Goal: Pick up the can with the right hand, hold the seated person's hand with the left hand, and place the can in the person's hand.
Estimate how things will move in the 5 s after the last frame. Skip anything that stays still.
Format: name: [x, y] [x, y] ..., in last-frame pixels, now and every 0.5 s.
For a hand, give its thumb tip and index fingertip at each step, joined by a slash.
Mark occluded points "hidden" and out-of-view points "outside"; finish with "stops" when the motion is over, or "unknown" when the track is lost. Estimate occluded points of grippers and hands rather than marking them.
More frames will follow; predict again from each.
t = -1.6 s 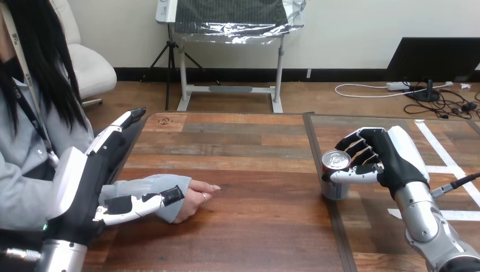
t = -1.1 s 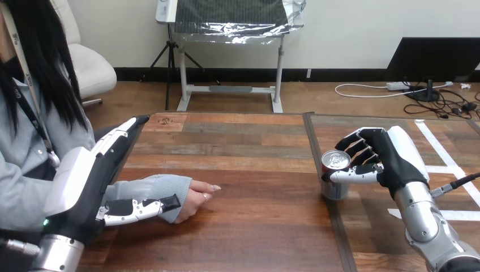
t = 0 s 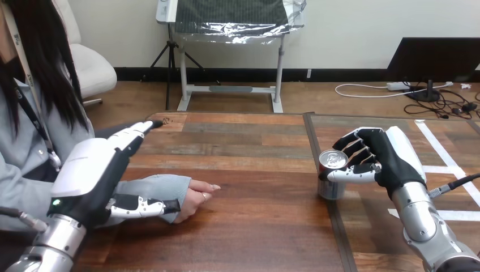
red and silver can: [332, 175] [331, 175] [330, 175] [329, 175] [329, 175] [328, 175] [325, 175] [322, 175] [319, 171] [315, 166] [313, 164]
left robot hand: [179, 206]/[163, 123] [174, 215]/[167, 138] [169, 225]/[171, 152] [162, 231]/[171, 163] [154, 231]/[169, 168] [148, 227]/[164, 168] [144, 225]/[160, 172] [143, 224]/[157, 175] stops
right robot hand: [319, 177]/[333, 148] [319, 176]/[332, 148] [318, 176]/[330, 148] [317, 176]/[330, 148] [316, 176]/[330, 148] [315, 175]/[329, 148] [313, 176]/[327, 147] [310, 175]/[324, 147] [307, 172]/[320, 143] [304, 168]/[317, 138] [303, 165]/[315, 136]

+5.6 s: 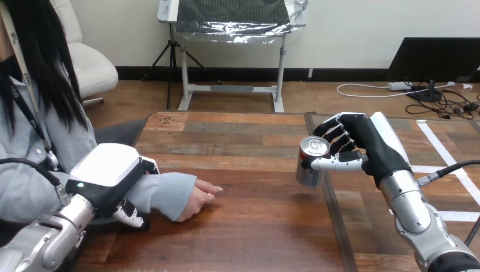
left robot hand: [149, 227]/[158, 177] [148, 226]/[158, 177] [148, 225]/[158, 177] [149, 225]/[158, 177] [150, 226]/[157, 179] [151, 226]/[156, 181] [152, 225]/[157, 181] [154, 225]/[158, 181] [156, 225]/[160, 181] [158, 225]/[162, 180] [162, 224]/[164, 178]
human hand: [223, 189]/[215, 197] [223, 189]/[215, 197] [222, 189]/[215, 197] [221, 188]/[215, 198] [221, 192]/[214, 202] [220, 196]/[214, 207] [221, 197]/[215, 209] [221, 198]/[215, 210] [221, 198]/[216, 211] [222, 197]/[217, 211] [227, 191]/[230, 209]

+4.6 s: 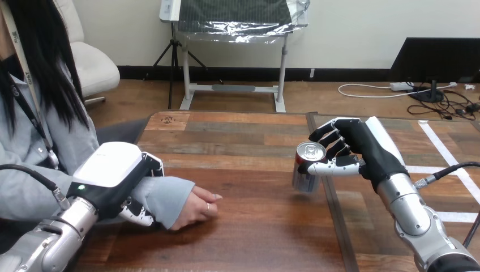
red and silver can: [308, 168] [306, 170] [305, 170] [300, 172] [289, 173] [280, 169] [270, 169] [260, 169] [256, 171] [253, 173] [252, 176]
left robot hand: [159, 225]/[162, 180] [163, 224]/[165, 177] [166, 222]/[169, 175] [170, 219]/[172, 171] [174, 216]/[177, 169] [178, 216]/[180, 170] [181, 215]/[183, 168] [184, 214]/[185, 166] [189, 211]/[190, 163] [194, 209]/[195, 162] [196, 209]/[198, 162]
right robot hand: [298, 169]/[309, 139] [296, 171]/[307, 141] [295, 171]/[305, 141] [291, 173]/[300, 142] [281, 174]/[289, 144] [271, 172]/[279, 139] [262, 172]/[269, 138] [253, 173]/[258, 137] [249, 177]/[253, 139] [246, 179]/[249, 141] [245, 183]/[248, 144]
human hand: [222, 197]/[217, 210] [229, 190]/[233, 208] [232, 178]/[249, 219] [231, 171]/[254, 218] [234, 166]/[261, 217] [234, 166]/[263, 217] [236, 160]/[267, 209] [237, 153]/[271, 201] [240, 159]/[272, 195] [242, 164]/[272, 192] [242, 166]/[272, 195]

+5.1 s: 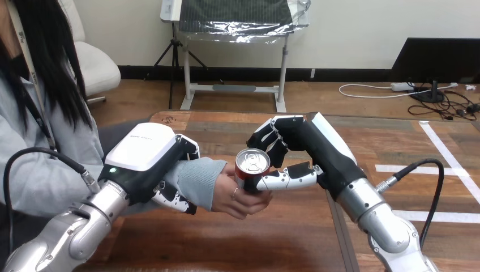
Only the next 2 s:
red and silver can: [252, 177] [251, 177] [251, 175] [251, 170] [253, 159]
left robot hand: [196, 210]/[198, 162] [197, 210]/[199, 162] [197, 210]/[200, 162] [197, 207]/[204, 157] [199, 201]/[212, 145]
right robot hand: [245, 184]/[247, 145] [245, 184]/[246, 144] [244, 182]/[245, 142] [244, 182]/[245, 139] [242, 186]/[239, 130]
human hand: [241, 167]/[271, 195] [241, 167]/[271, 195] [241, 165]/[271, 193] [241, 161]/[271, 187] [240, 153]/[271, 171]

